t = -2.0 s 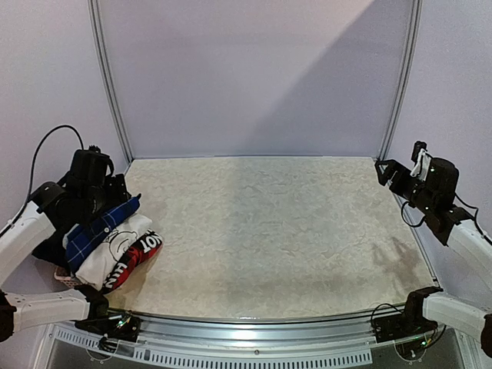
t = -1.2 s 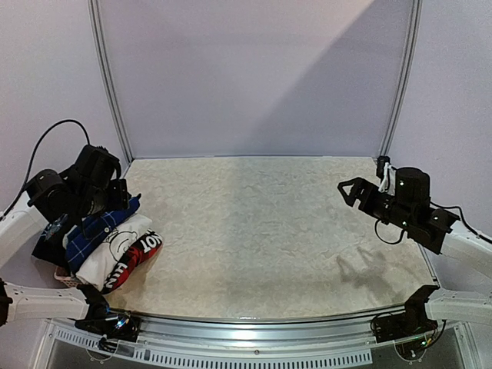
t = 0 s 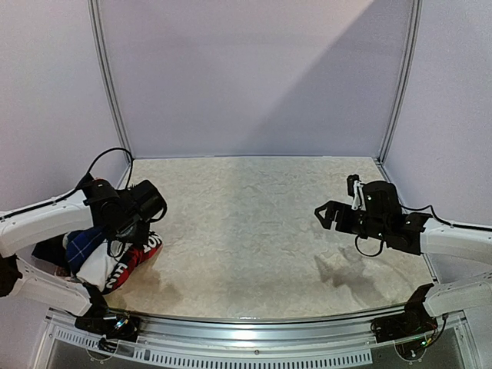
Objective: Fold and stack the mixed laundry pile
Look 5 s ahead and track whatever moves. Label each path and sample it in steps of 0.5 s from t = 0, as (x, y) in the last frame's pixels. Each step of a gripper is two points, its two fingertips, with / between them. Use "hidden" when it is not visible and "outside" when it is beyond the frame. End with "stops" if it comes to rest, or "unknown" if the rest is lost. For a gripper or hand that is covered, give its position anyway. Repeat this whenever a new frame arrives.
white T-shirt with dark green sleeves: (114, 251) (114, 251) (111, 238) (110, 225) (133, 208) (187, 185) (249, 217) (250, 231) stops
red and black plaid garment with white letters: (132, 260) (132, 260) (137, 255) (142, 250) (148, 251) (155, 258) (157, 258) (157, 258) (156, 259) (151, 262) (146, 265)
blue plaid garment: (99, 231) (99, 231) (97, 228) (95, 226) (101, 225) (118, 226) (123, 229) stops
robot's left gripper: (122, 232)/(143, 234) (127, 232)/(127, 232) (116, 207)/(117, 207) (110, 192)/(111, 192) (104, 165)/(105, 165) (172, 149)/(173, 149) (253, 185)/(259, 187) (200, 201)/(229, 218) (180, 225)/(210, 243) (166, 238)/(193, 256) (172, 247)/(173, 248)
robot's right gripper: (315, 212)/(339, 217) (313, 215)/(337, 220) (312, 215)/(336, 220) (249, 242)/(270, 236) (210, 260)/(229, 250) (254, 227)/(282, 221) (323, 199)/(352, 203) (329, 200)/(358, 205) (322, 207)/(352, 210) stops

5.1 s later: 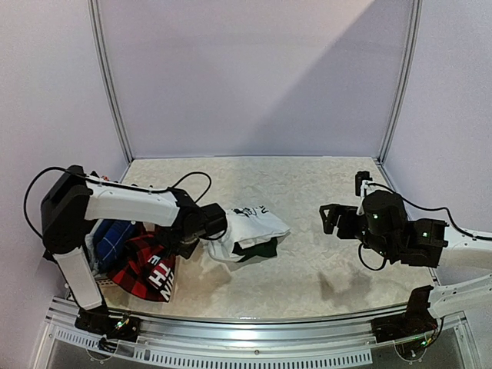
red and black plaid garment with white letters: (145, 265) (141, 215) (117, 187) (98, 168) (101, 186) (101, 201) stops
blue plaid garment: (123, 229) (122, 232) (128, 232) (134, 234) stops
robot's left gripper: (171, 244)/(172, 245) (142, 176)/(145, 176) (94, 121)/(97, 120) (75, 142)/(78, 140) (70, 202)/(83, 196) (51, 205)/(83, 189) (109, 162)/(145, 160) (204, 209)/(231, 220) (226, 245)/(242, 253) (231, 234)/(231, 234) (229, 229)/(229, 229)
robot's right gripper: (320, 209)/(350, 211) (319, 210)/(349, 212) (317, 211)/(347, 212) (310, 215)/(341, 215) (298, 220)/(328, 219) (291, 218)/(322, 217) (282, 226)/(312, 224) (275, 246)/(300, 240) (271, 249)/(293, 241) (265, 249)/(285, 241) (246, 250)/(259, 246)

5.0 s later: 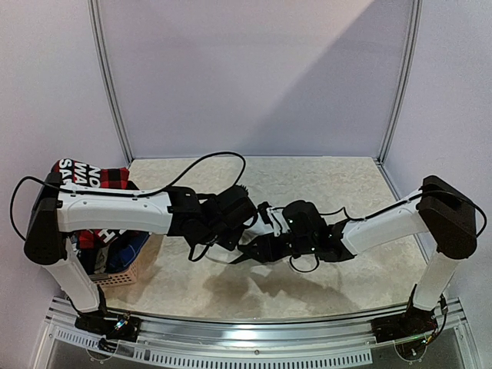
white T-shirt with dark green sleeves: (248, 233) (248, 233) (248, 233) (243, 236) (255, 227) (279, 219) (289, 227) (292, 217) (301, 222) (304, 237) (305, 249)
robot's left gripper: (229, 229)/(229, 229) (230, 232)/(230, 232) (230, 234)/(230, 234) (222, 231)/(222, 231) (209, 186)/(209, 186) (211, 186)/(211, 186) (233, 205)/(233, 205) (225, 163)/(225, 163) (227, 162)/(227, 162) (230, 205)/(230, 205) (216, 199)/(232, 212)
robot's right gripper: (245, 250)/(258, 246) (240, 241)/(248, 240) (240, 247)/(249, 245) (253, 244)/(254, 244) (312, 187)/(313, 187) (372, 178)/(372, 178) (370, 189)/(370, 189) (390, 171)/(391, 171) (418, 169)/(418, 169) (394, 188)/(394, 188) (391, 190)/(391, 190)

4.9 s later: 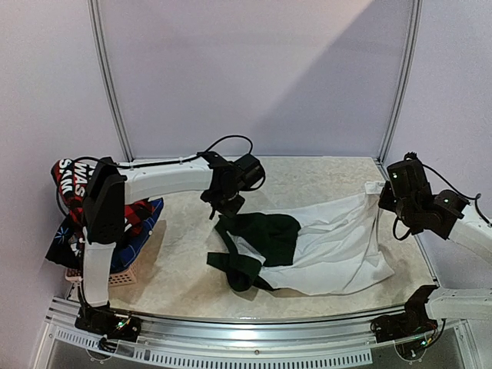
robot's left gripper: (214, 200)/(230, 211) (242, 224)/(253, 237) (260, 237)/(269, 247) (251, 240)/(262, 249) (253, 242)/(266, 247) (254, 233)/(269, 236) (257, 235)/(272, 239) (262, 243)/(273, 246) (265, 245)/(265, 245) (259, 225)/(259, 225) (249, 218)/(249, 218)
robot's right gripper: (393, 191)/(393, 191) (388, 195)/(388, 195) (384, 197)/(384, 197) (381, 198)/(382, 198) (380, 198)/(381, 198) (379, 198)/(379, 198) (379, 198)/(379, 198) (379, 198)/(379, 198) (378, 201)/(378, 201) (380, 198)/(380, 198) (379, 195)/(380, 195)

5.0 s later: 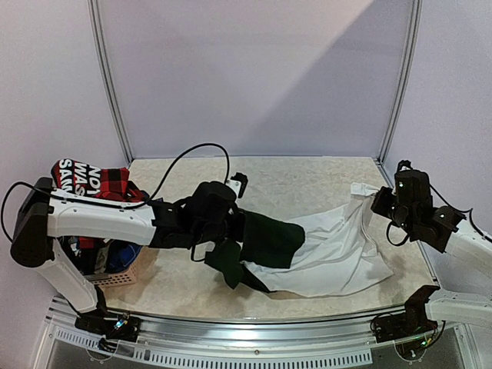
white T-shirt with dark green sleeves: (301, 250) (302, 251) (302, 251) (302, 251) (295, 247) (292, 249) (289, 250) (287, 251) (285, 253) stops
robot's left gripper: (249, 217)/(249, 217) (254, 226)/(257, 227) (258, 218)/(260, 218) (258, 220)/(258, 220) (206, 189)/(206, 189) (200, 204)/(200, 204) (190, 200)/(190, 200) (191, 202)/(191, 202) (192, 204)/(192, 204) (187, 206)/(187, 206) (185, 208)/(185, 208)
robot's right gripper: (380, 195)/(380, 195) (378, 196)/(378, 196) (378, 197)/(378, 197) (378, 200)/(379, 200) (378, 197)/(378, 197) (370, 209)/(370, 209) (374, 218)/(374, 218) (368, 224)/(380, 230) (344, 226)/(360, 231) (334, 244)/(353, 245) (343, 262)/(360, 260)

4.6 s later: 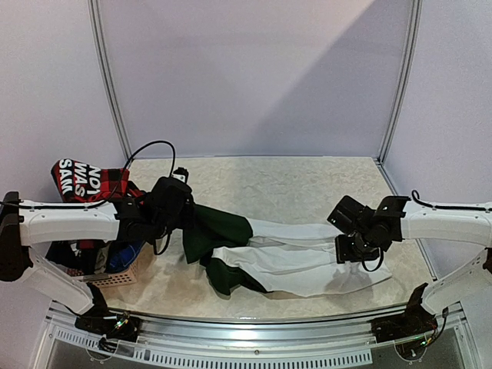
white T-shirt with dark green sleeves: (284, 254) (284, 254) (284, 254) (283, 249) (281, 229) (268, 186) (253, 142) (262, 180) (281, 254) (278, 248) (277, 240)
robot's left gripper: (186, 207)/(186, 207) (185, 208)/(185, 208) (184, 208)/(184, 208) (186, 208)/(186, 208) (186, 155)/(186, 155) (142, 85)/(142, 85) (97, 13)/(97, 13) outside (203, 138)/(203, 138) (205, 154)/(205, 154) (210, 154)/(210, 154)
robot's right gripper: (339, 255)/(358, 254) (342, 264)/(357, 261) (353, 258)/(358, 257) (365, 239)/(365, 239) (380, 170)/(380, 170) (407, 102)/(407, 102) (453, 39)/(453, 39) (455, 46)/(455, 46) (388, 170)/(388, 170) (372, 181)/(373, 181) (363, 174)/(363, 174)

